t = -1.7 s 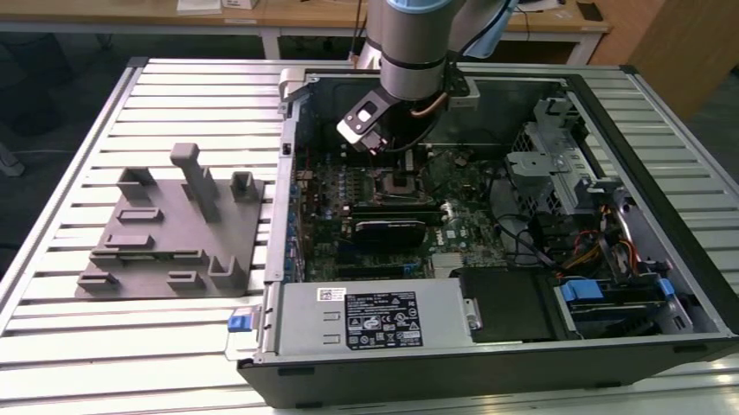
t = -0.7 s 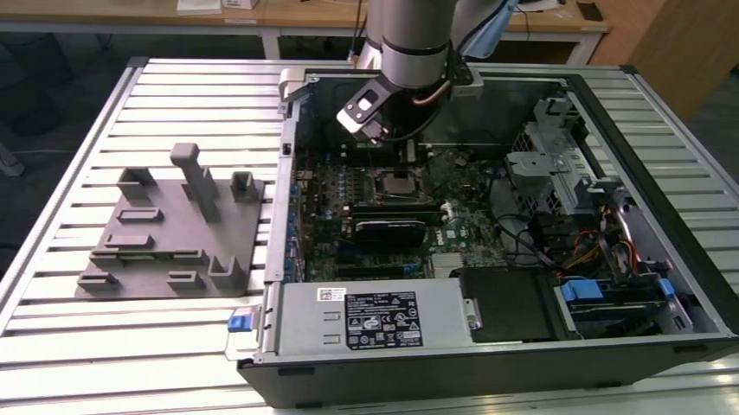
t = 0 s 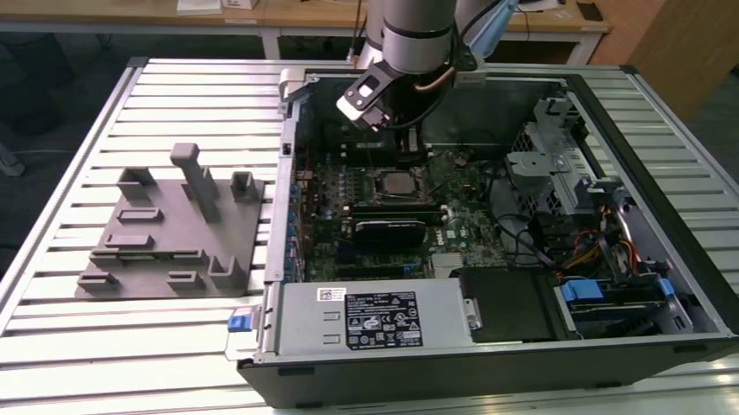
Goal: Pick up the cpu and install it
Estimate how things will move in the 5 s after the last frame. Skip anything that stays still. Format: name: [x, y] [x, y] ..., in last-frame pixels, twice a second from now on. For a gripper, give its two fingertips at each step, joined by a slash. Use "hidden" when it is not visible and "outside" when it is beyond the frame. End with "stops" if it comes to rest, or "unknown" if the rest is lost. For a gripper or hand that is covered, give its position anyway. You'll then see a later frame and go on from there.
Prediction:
gripper: [400, 175]/[400, 175] [401, 169]/[401, 168] [402, 164]/[402, 163] [402, 163]/[402, 163] [402, 163]/[402, 163] [402, 163]/[402, 163] [402, 163]/[402, 163] [402, 162]/[402, 161] [403, 159]/[403, 159] stops

